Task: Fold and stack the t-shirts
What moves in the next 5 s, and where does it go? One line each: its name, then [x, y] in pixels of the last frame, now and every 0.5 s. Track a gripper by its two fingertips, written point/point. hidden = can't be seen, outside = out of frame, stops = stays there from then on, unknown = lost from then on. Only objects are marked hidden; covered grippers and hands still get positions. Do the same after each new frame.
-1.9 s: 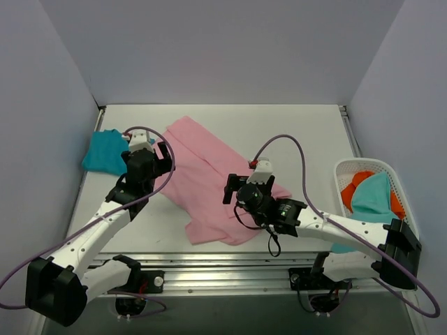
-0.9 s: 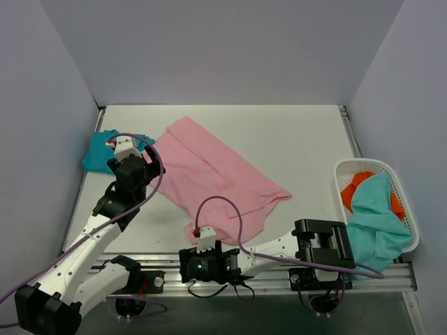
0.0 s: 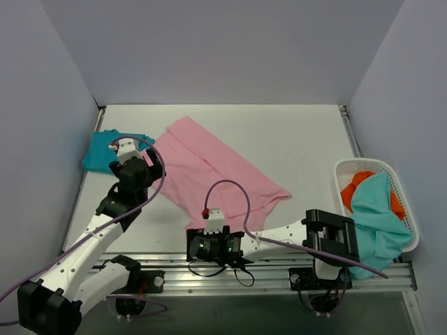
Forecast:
pink t-shirt: [212, 182] [212, 182] [212, 182] [216, 175] [220, 172] [222, 172] [224, 172] [226, 173] [206, 180] [221, 179] [224, 181]
robot's left gripper: [134, 169]/[158, 161] [134, 169]/[158, 160] [135, 169]/[158, 161] [127, 175]/[150, 164] [148, 199]/[169, 189] [156, 203]/[174, 193] [162, 195]/[169, 190] [167, 185]/[167, 185] [122, 144]/[122, 144] [118, 122]/[118, 122] [150, 112]/[150, 112]
robot's right gripper: [188, 250]/[211, 248] [184, 235]/[205, 237] [198, 233]/[198, 233] [222, 220]/[222, 220] [252, 203]/[252, 203] [259, 199]/[259, 199] [263, 196]/[263, 196] [266, 197]/[266, 197] [272, 162]/[272, 162] [301, 122]/[301, 122] [276, 110]/[276, 110]

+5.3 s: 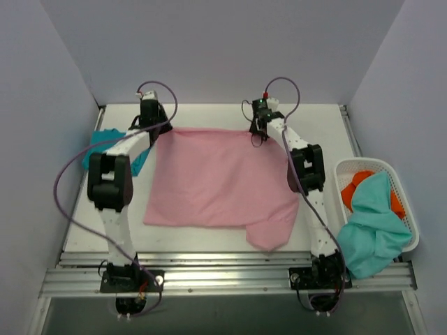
pink t-shirt: [224, 182] [230, 163] [230, 160] [230, 160] [230, 160] [230, 160] [231, 160] [231, 160] [232, 160] [231, 161] [227, 162]
robot's left gripper: [165, 126]/[170, 124] [145, 101]/[164, 92] [153, 139]/[173, 130] [161, 171]/[181, 162] [161, 195]/[180, 184] [157, 193]/[175, 180] [154, 194]/[171, 181] [150, 202]/[166, 186] [155, 194]/[164, 184] [159, 191]/[159, 191] [152, 193]/[152, 193]
robot's right gripper: [256, 131]/[262, 132] [277, 73]/[298, 84] [257, 143]/[278, 150] [270, 179]/[291, 192] [266, 215]/[286, 227] [263, 218]/[281, 231] [258, 211]/[271, 221] [273, 220]/[273, 220] [274, 219]/[274, 219] [278, 216]/[278, 216] [283, 207]/[283, 207]

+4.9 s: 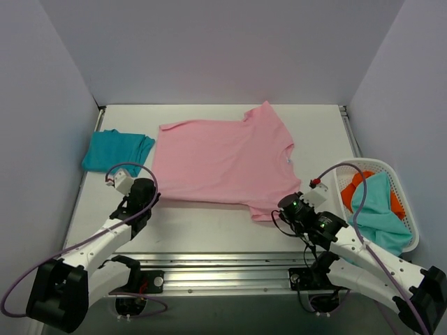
pink t-shirt: [228, 163] [226, 161] [224, 152] [223, 150] stops
robot's left gripper: [152, 191]/[152, 191] [152, 188]/[152, 188] [154, 166]/[154, 166] [155, 163]/[155, 163] [151, 160]/[157, 153] [143, 150]/[155, 135] [135, 159]/[149, 143] [146, 181]/[160, 165] [149, 180]/[163, 164] [148, 178]/[160, 164] [155, 169]/[155, 169]
robot's right gripper: [282, 209]/[282, 209] [280, 194]/[280, 194] [278, 165]/[278, 165] [273, 146]/[273, 146] [263, 142]/[266, 143] [265, 124]/[284, 134] [268, 148]/[289, 160] [263, 181]/[282, 194] [266, 175]/[282, 187] [277, 182]/[277, 182] [280, 183]/[280, 183]

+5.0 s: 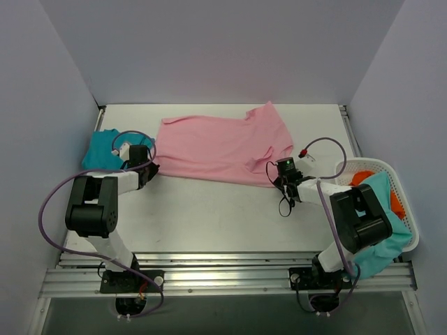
pink t-shirt: [226, 148] [225, 158] stops
robot's left gripper: [155, 169]/[155, 169] [153, 182]/[154, 181] [142, 190]/[156, 173] [140, 147]/[153, 132] [142, 144]/[155, 129] [146, 145]/[158, 131] [147, 144]/[159, 130] [155, 131]/[167, 119] [161, 139]/[172, 125] stops
robot's right gripper: [281, 183]/[281, 183] [289, 188]/[289, 188] [291, 169]/[308, 185] [264, 111]/[283, 120] [273, 114]/[290, 122] [262, 110]/[278, 117] [266, 115]/[266, 115] stops

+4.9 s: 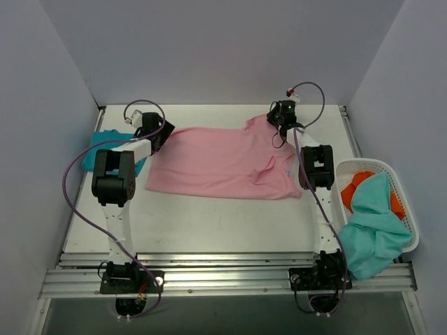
pink t-shirt: [225, 161] [225, 160] [224, 158] [224, 155] [224, 154] [224, 156] [223, 155] [223, 152] [223, 152] [222, 157] [219, 160]
robot's left gripper: [161, 142]/[172, 127] [162, 136]/[172, 122] [163, 132]/[170, 121] [167, 122]/[168, 120] [167, 123]/[167, 123] [160, 128]/[160, 128] [152, 123]/[152, 123] [157, 96]/[157, 96] [166, 102]/[166, 102] [158, 119]/[158, 119] [155, 126]/[155, 126]
robot's right gripper: [269, 114]/[269, 114] [269, 114]/[269, 114] [269, 114]/[269, 114] [269, 114]/[269, 114] [269, 115]/[269, 115] [269, 121]/[269, 121] [264, 109]/[264, 109] [271, 109]/[271, 109] [274, 110]/[274, 110] [275, 123]/[275, 123] [266, 137]/[266, 137]

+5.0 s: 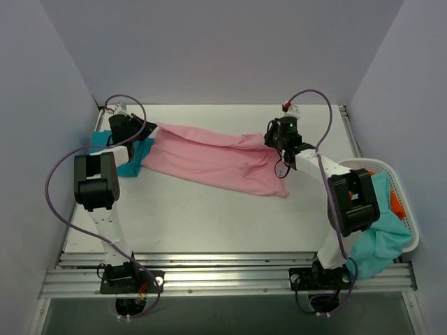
pink t-shirt: [219, 160] [218, 161] [218, 163] [224, 167] [224, 167] [224, 167] [223, 165] [217, 151] [218, 142] stops
robot's left gripper: [155, 124]/[155, 124] [152, 138]/[152, 138] [151, 144]/[151, 144] [134, 153]/[145, 138] [129, 139]/[142, 125] [134, 143]/[147, 130] [135, 143]/[148, 130] [133, 144]/[147, 131] [132, 144]/[146, 131] [131, 140]/[145, 127] [123, 141]/[138, 127]
robot's right gripper: [266, 135]/[266, 135] [270, 146]/[270, 146] [269, 167]/[269, 167] [269, 179]/[289, 189] [246, 180]/[269, 190] [267, 193]/[280, 201] [261, 188]/[262, 189] [260, 157]/[261, 158] [260, 110]/[266, 114] [228, 100]/[245, 109] [177, 175]/[193, 179]

